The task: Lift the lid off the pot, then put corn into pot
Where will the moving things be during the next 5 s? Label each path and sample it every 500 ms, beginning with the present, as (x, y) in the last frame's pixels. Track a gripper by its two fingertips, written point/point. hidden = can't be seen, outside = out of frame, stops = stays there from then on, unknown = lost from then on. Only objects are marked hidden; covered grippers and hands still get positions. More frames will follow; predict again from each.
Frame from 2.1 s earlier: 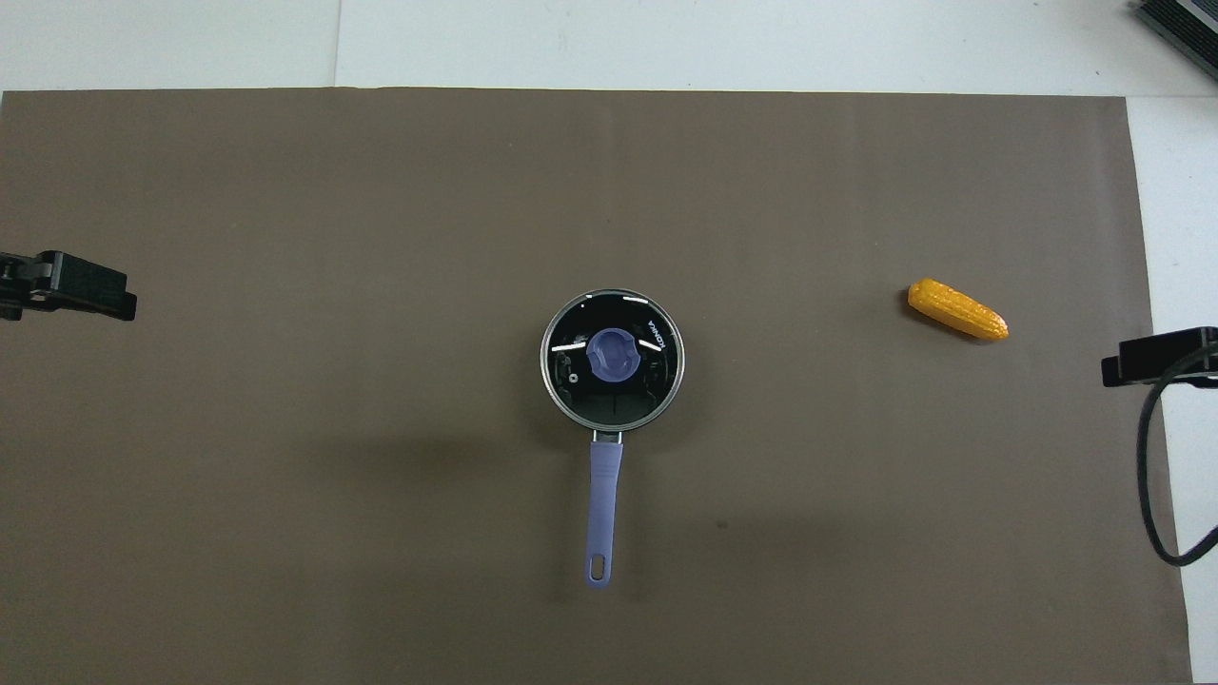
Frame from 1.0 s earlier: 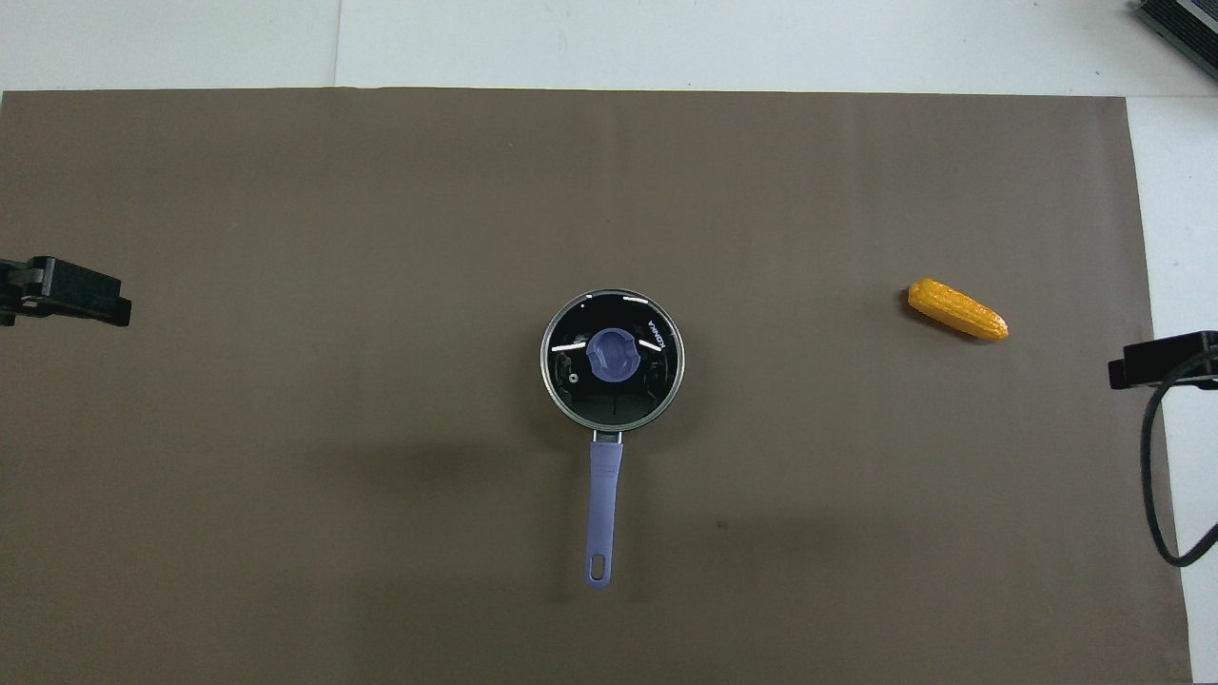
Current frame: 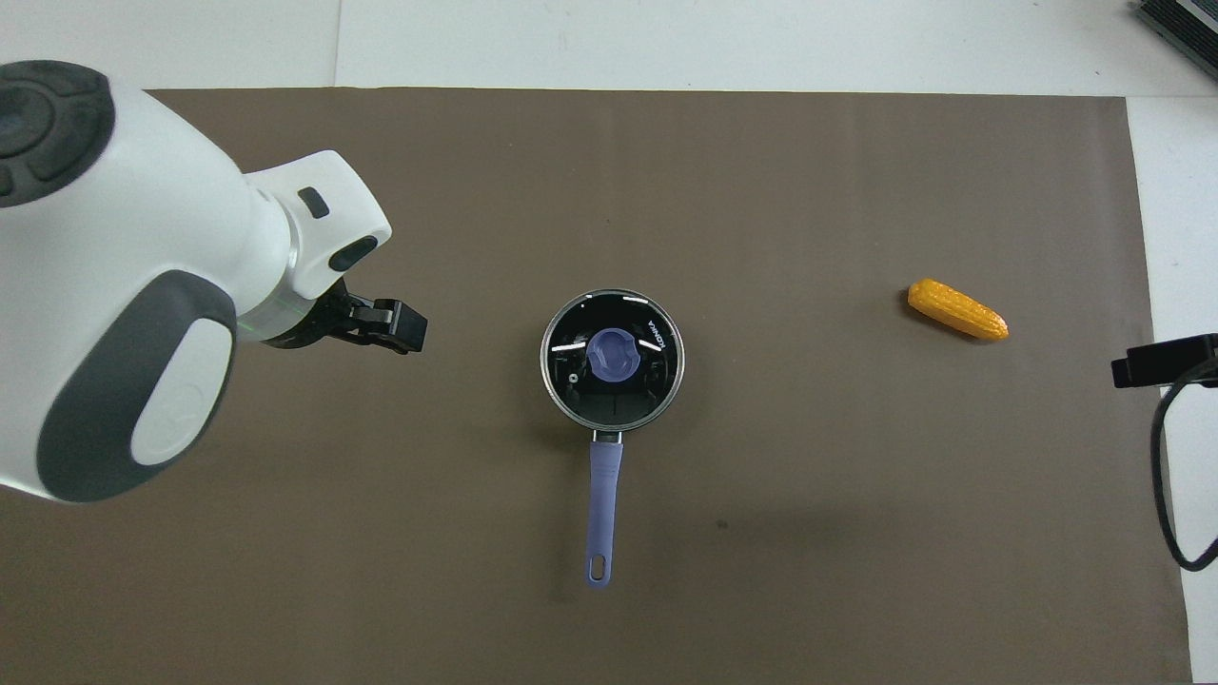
glass lid with blue knob: (611, 360) (611, 360) (611, 360) (611, 360) hidden (622, 349) (616, 335) (571, 311) (491, 284) (339, 313) (290, 360)
yellow corn cob: (957, 310) (957, 310) (957, 310) (957, 310) (957, 312) (967, 309) (1007, 296) (1042, 313) (1064, 338) (841, 355) (734, 356)
robot's left gripper: (424, 341)/(329, 325) (539, 350)/(451, 344) (625, 366)/(546, 372) (659, 367)/(586, 377) (651, 358)/(591, 367) (640, 356)/(596, 363) (624, 330)/(578, 339) (547, 289)/(500, 304) (425, 285)/(379, 302) (326, 327)/(282, 339) (275, 376)/(232, 382)
robot's right gripper: outside/(1116, 364) (1099, 288)/(1016, 315) (997, 268)/(955, 322) (980, 279)/(956, 338) (961, 293)/(943, 338) (964, 299)/(951, 318) (1040, 293)/(1015, 305) (1094, 328)/(1063, 336) (989, 341)/(954, 343) (808, 356)/(775, 354) (726, 357)/(695, 353)

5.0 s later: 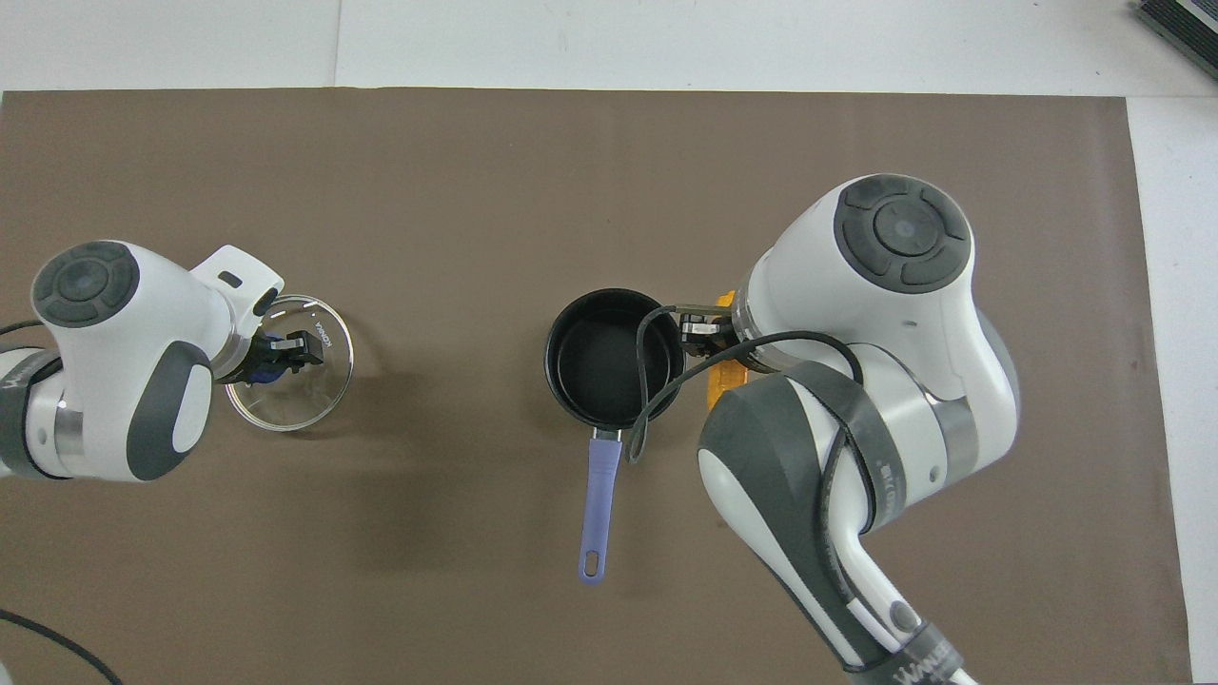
glass lid with blue knob: (287, 363) (223, 379) stops
yellow corn cob: (727, 356) (621, 362) (599, 362) hidden hidden hidden (594, 360) stops
robot's left gripper: (270, 378)/(227, 384) (241, 375)/(167, 381) (308, 325)/(233, 330) (299, 287)/(224, 290) (175, 297)/(99, 306) (140, 290)/(55, 297) (135, 295)/(46, 301) (124, 311)/(23, 312) (87, 332)/outside (101, 342)/outside (89, 345)/outside
robot's right gripper: (719, 357)/(687, 354) (635, 350)/(607, 347) (624, 357)/(597, 354) (628, 363)/(601, 360) (643, 367)/(589, 361) (677, 352)/(603, 345) (839, 337)/(752, 338) (1048, 322)/(954, 323) (1174, 345)/(1067, 343) (1197, 364)/(1087, 362) outside/(1115, 366)

